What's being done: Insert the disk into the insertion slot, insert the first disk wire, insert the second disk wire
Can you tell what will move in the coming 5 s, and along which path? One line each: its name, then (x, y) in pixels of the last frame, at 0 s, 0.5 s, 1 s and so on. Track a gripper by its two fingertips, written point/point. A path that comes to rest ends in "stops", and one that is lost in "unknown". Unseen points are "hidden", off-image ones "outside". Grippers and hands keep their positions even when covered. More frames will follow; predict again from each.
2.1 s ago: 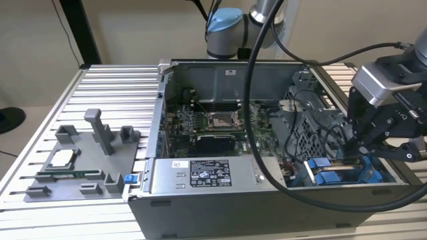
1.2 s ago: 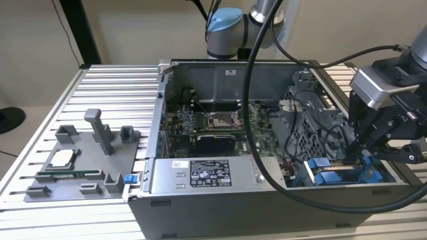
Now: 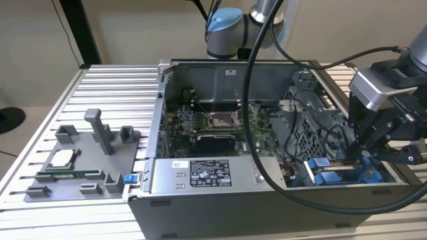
gripper: (354, 154)/(354, 154) (353, 155)/(353, 155) (352, 156)/(352, 156) (349, 156)/(349, 156) (347, 153)/(347, 153) stops

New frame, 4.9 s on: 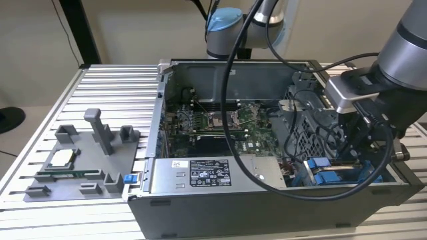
gripper: (346, 153)/(346, 153) (347, 153)/(347, 153) (348, 154)/(348, 154) (349, 155)/(349, 155) (351, 153)/(351, 153) (346, 141)/(360, 160) (340, 124)/(369, 165) (340, 120)/(366, 162) (340, 116)/(364, 159) (343, 117)/(366, 161) (343, 118)/(366, 162)

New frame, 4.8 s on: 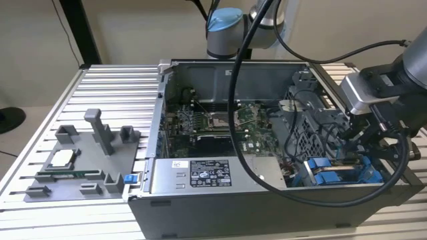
gripper: (343, 118)/(366, 162) (349, 141)/(349, 141) (349, 140)/(349, 140) (350, 142)/(350, 142) (352, 149)/(352, 149) (350, 151)/(350, 151) (345, 153)/(345, 153) stops

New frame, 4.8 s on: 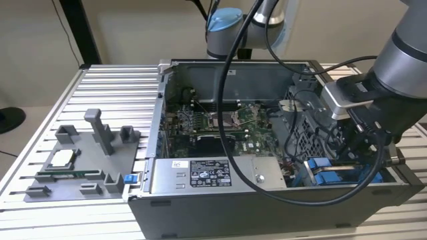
gripper: (344, 155)/(344, 155) (343, 156)/(343, 156) (342, 156)/(342, 156) (341, 156)/(341, 156) (341, 156)/(341, 156) (342, 156)/(342, 156) (342, 156)/(342, 156) (342, 156)/(342, 156) (342, 156)/(342, 156) (341, 157)/(341, 157) (334, 131)/(360, 172)

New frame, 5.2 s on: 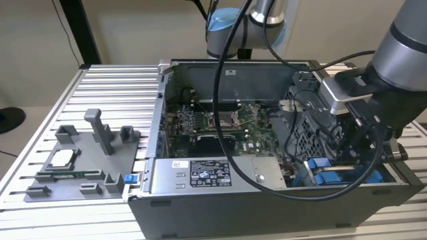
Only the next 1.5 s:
gripper: (336, 128)/(363, 169) (342, 119)/(370, 161) stops

